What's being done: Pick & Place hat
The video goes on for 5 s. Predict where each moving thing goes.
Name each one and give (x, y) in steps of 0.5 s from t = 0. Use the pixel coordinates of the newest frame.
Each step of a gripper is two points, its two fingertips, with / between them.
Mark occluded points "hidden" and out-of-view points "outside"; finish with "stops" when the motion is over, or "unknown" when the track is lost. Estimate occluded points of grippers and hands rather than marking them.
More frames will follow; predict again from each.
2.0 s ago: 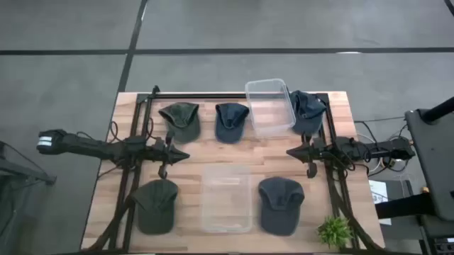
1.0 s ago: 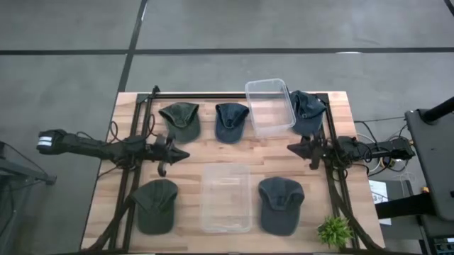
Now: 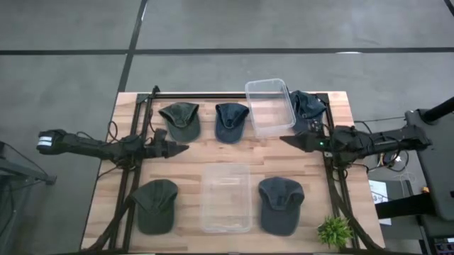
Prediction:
robot's right gripper: (279, 139)/(278, 139) (284, 150)/(290, 146) (292, 153)/(299, 147) (299, 153)/(305, 148) (301, 153)/(308, 148) (303, 150)/(310, 145) (305, 173)/(312, 170) (297, 195)/(305, 193) (294, 218)/(308, 213) (291, 221)/(303, 215) (293, 226)/(306, 221)

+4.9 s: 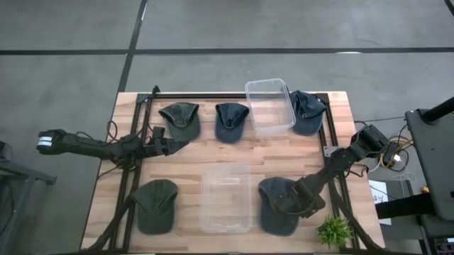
blue baseball cap: (281, 205) (279, 205) (283, 196) (284, 181) (280, 151) (276, 101) (271, 76) (266, 88) (265, 96) (264, 104) (263, 110)
robot's right gripper: (294, 225)/(306, 219) (288, 222)/(298, 219) (297, 216)/(297, 216) (306, 193)/(306, 193) (295, 168)/(295, 168) (287, 115)/(287, 114) (287, 86)/(287, 86) (284, 101)/(284, 101) (279, 108)/(279, 108) (278, 116)/(278, 115) (275, 116)/(278, 115)

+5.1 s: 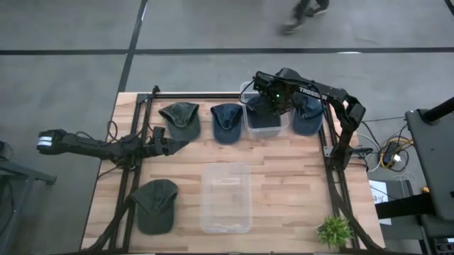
blue baseball cap: (227, 123) (227, 123) (227, 123) (227, 123) (227, 123) (227, 123) (227, 123) (227, 123) (225, 123) (221, 107) (220, 77)
robot's left gripper: (188, 143)/(188, 143) (188, 143)/(188, 143) (188, 142)/(188, 142) (188, 141)/(188, 141) (192, 140)/(192, 140) (198, 127)/(202, 125) (208, 125)/(214, 123) (211, 128)/(217, 127) (212, 129)/(213, 129) (207, 116)/(207, 116) (208, 87)/(209, 87)
robot's right gripper: (274, 116)/(279, 115) (269, 110)/(279, 108) (267, 131)/(277, 127) (281, 156)/(291, 150) (286, 170)/(295, 164) (285, 165)/(294, 159) (289, 141)/(297, 136) (291, 135)/(299, 131) (291, 132)/(299, 128) (291, 131)/(299, 126) (292, 125)/(301, 121)

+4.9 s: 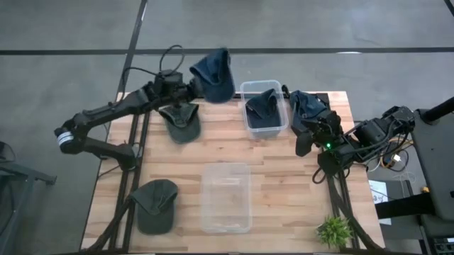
blue baseball cap: (214, 76) (245, 81) (270, 88) (262, 97) (263, 106) stops
robot's left gripper: (205, 90)/(205, 90) (235, 94)/(235, 94) (257, 98)/(258, 98) (247, 104)/(247, 104) (250, 109)/(253, 109) (252, 108)/(258, 106) (248, 85)/(253, 86) (235, 76)/(238, 79) (226, 80)/(229, 85) stops
robot's right gripper: (292, 126)/(300, 122) (294, 123)/(302, 119) (294, 123)/(302, 118) (293, 123)/(301, 118) (293, 126)/(301, 120) (292, 127)/(300, 122) (290, 143)/(298, 135) (295, 146)/(303, 140) (292, 144)/(301, 140) (289, 134)/(300, 130) (295, 130)/(305, 127)

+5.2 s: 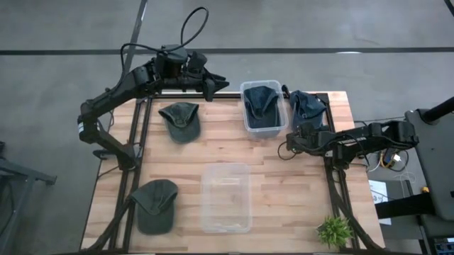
blue baseball cap: (307, 113) (307, 113) (307, 113) (307, 113) (307, 113) (307, 113) (306, 112) (302, 109) (299, 107) (298, 89) (300, 49)
robot's right gripper: (299, 129)/(309, 127) (302, 128)/(304, 128) (300, 127)/(300, 127) (296, 132)/(305, 130) (284, 133)/(296, 130) (285, 131)/(297, 128) (291, 127)/(302, 124) (299, 128)/(299, 128) (301, 135)/(302, 135) (302, 111)/(302, 111) (305, 71)/(305, 71)

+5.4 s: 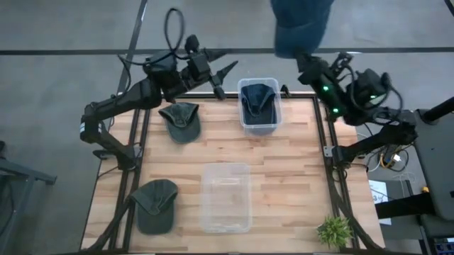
blue baseball cap: (302, 17) (267, 13) (256, 11) (249, 16) (259, 12) (239, 2) (231, 5) (253, 12) (262, 16) (270, 15) (275, 14)
robot's left gripper: (231, 50)/(237, 61) (231, 52)/(237, 63) (225, 43)/(232, 54) (223, 42)/(230, 51) (219, 37)/(220, 37) (195, 10)/(196, 10) (195, 12)/(195, 12) (223, 30)/(223, 30) (222, 31)/(222, 31) (206, 23)/(207, 28) (204, 41)/(207, 48)
robot's right gripper: (292, 43)/(292, 43) (262, 36)/(262, 36) (254, 37)/(254, 37) (245, 41)/(245, 41) (241, 45)/(241, 46) (237, 60)/(235, 53) (242, 47)/(245, 38) (249, 45)/(251, 34) (255, 37)/(255, 36) (262, 34)/(262, 34) (275, 48)/(275, 48)

